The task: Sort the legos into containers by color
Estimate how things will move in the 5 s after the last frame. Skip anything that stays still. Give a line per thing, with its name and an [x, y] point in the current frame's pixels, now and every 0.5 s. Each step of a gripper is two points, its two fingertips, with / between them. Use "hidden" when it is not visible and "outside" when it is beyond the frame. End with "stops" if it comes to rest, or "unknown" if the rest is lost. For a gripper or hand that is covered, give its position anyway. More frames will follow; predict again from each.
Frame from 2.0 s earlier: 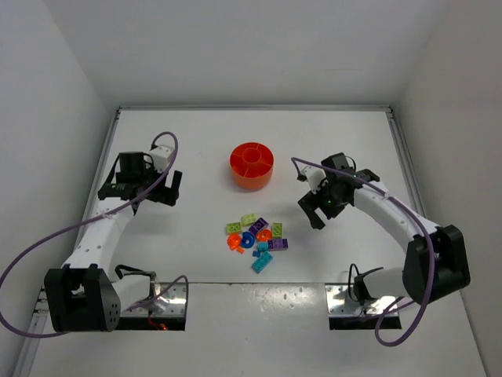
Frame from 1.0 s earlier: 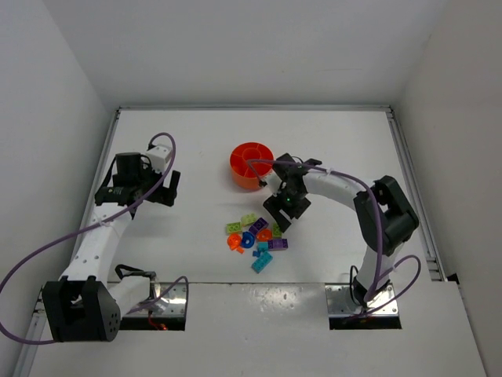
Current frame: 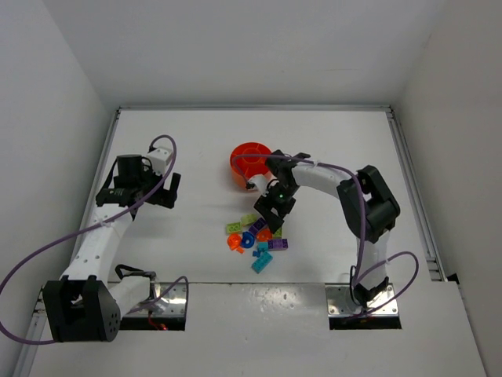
lime green rectangular brick: [277, 230] [277, 228] [275, 207] [263, 142] hidden hidden hidden hidden hidden hidden hidden
left gripper: [177, 174]/[163, 174] [177, 174]/[163, 174] [177, 174]/[163, 174] [177, 173]/[163, 174] [177, 173]/[162, 174] [176, 173]/[162, 174] [176, 173]/[162, 174] [176, 173]/[162, 174] [174, 172]/[160, 173] [164, 170]/[150, 172] [156, 169]/[142, 170]
right gripper: [275, 232]/[286, 219] [275, 231]/[282, 223] [273, 209]/[281, 203] [262, 147]/[270, 147] [254, 152]/[262, 152] [250, 158]/[260, 156] [249, 162]/[261, 159] [250, 166]/[264, 160] [249, 175]/[260, 167] [236, 232]/[241, 214] [233, 240]/[236, 221]

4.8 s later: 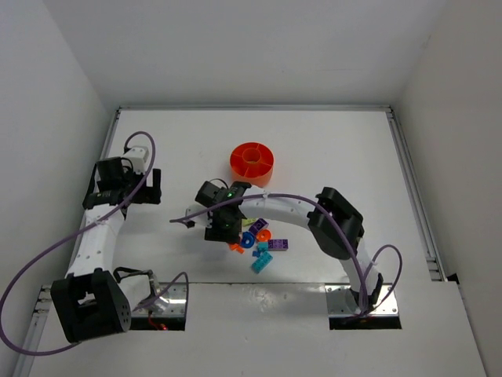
lime green rectangular brick: hidden [235, 226] [235, 227] [235, 218] hidden hidden [251, 155] [252, 158] hidden [253, 160] [253, 160]
right gripper: [234, 242]/[237, 222] [231, 237]/[234, 220] [233, 234]/[234, 221] [233, 223]/[236, 212] [242, 164]/[250, 161] [250, 148]/[259, 146] [249, 154]/[259, 151] [246, 157]/[261, 153] [253, 182]/[265, 180] [247, 217]/[260, 216] [244, 225]/[254, 219]

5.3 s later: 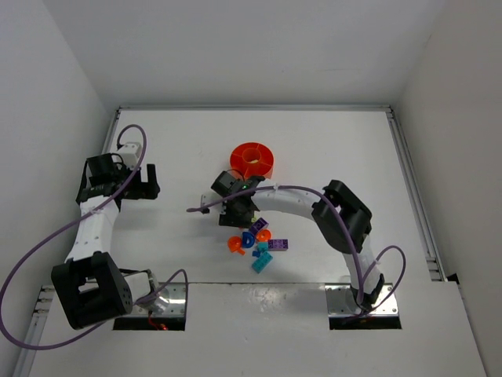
pale green brick: [249, 219] hidden hidden hidden hidden [250, 152] stops
right gripper: [243, 226]/[251, 216] [245, 209]/[253, 202] [246, 192]/[255, 187] [249, 175]/[258, 172] [253, 159]/[262, 155] [249, 155]/[259, 152] [248, 157]/[261, 153] [277, 198]/[289, 198] [298, 243]/[307, 235] [289, 253]/[296, 241] [279, 246]/[283, 235]

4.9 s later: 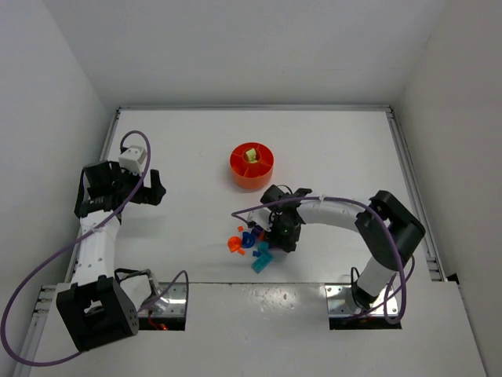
purple rectangular brick: [278, 245] hidden hidden hidden [272, 148] [266, 149] [264, 150] [262, 150] hidden hidden [266, 159]
left gripper: [155, 170]/[140, 171] [166, 171]/[157, 173] [177, 172]/[173, 174] [180, 175]/[178, 177] [180, 175]/[178, 177] [180, 175]/[178, 177] [180, 175]/[178, 177] [180, 174]/[178, 177] [181, 175]/[178, 177] [182, 180]/[180, 182] [183, 184]/[180, 187]
right gripper: [281, 251]/[285, 240] [269, 224]/[275, 214] [257, 197]/[265, 189] [267, 177]/[275, 169] [275, 160]/[283, 154] [269, 160]/[277, 155] [267, 160]/[275, 155] [264, 160]/[273, 155] [264, 171]/[277, 164] [272, 220]/[283, 213] [259, 234]/[274, 229]

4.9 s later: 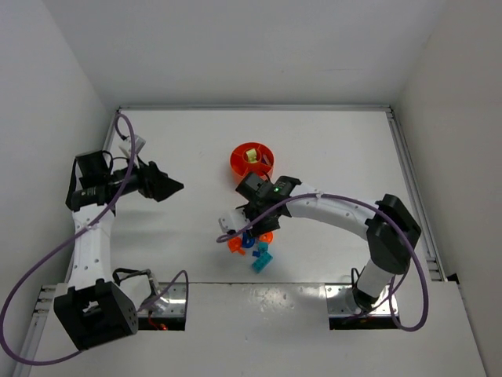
purple rectangular brick: hidden hidden hidden hidden hidden [267, 226] [274, 202] [282, 148] [276, 148] [271, 152] [268, 153]
round orange piece: [266, 236] [266, 236] [266, 236] [266, 235] [268, 235] [284, 244] [294, 248] stops
right gripper: [259, 233]/[274, 228] [257, 238]/[274, 235] [253, 236]/[269, 235] [253, 229]/[266, 231] [255, 226]/[268, 224] [260, 228]/[269, 222] [269, 202]/[277, 197] [281, 149]/[290, 144] [274, 147]/[284, 144] [270, 152]/[279, 148] [266, 152]/[275, 148]

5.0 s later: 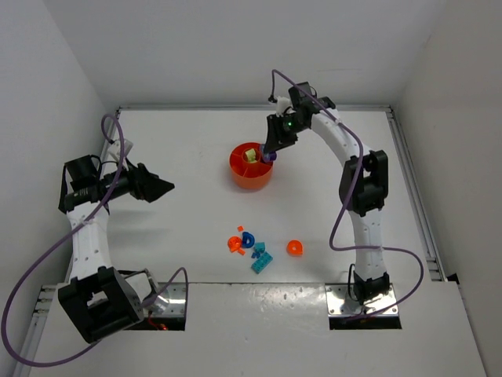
small teal square brick: [259, 247] [259, 247] [259, 247] [259, 247] hidden hidden hidden hidden hidden [254, 177] [254, 177]
left gripper: [174, 185]/[173, 188] [175, 185]/[173, 188] [174, 184]/[173, 187] [172, 181]/[171, 184] [172, 180]/[170, 184] [172, 180]/[170, 184] [171, 179]/[170, 182] [170, 176]/[169, 179] [180, 184]/[175, 188] [220, 218]/[202, 224] [245, 239]/[229, 242]
right gripper: [266, 152]/[275, 148] [263, 154]/[277, 150] [276, 197]/[290, 191] [276, 260]/[287, 254] [263, 254]/[272, 249] [251, 231]/[260, 227] [252, 178]/[261, 175] [254, 174]/[263, 171] [262, 171]/[274, 167] [299, 161]/[311, 156] [317, 168]/[329, 163]

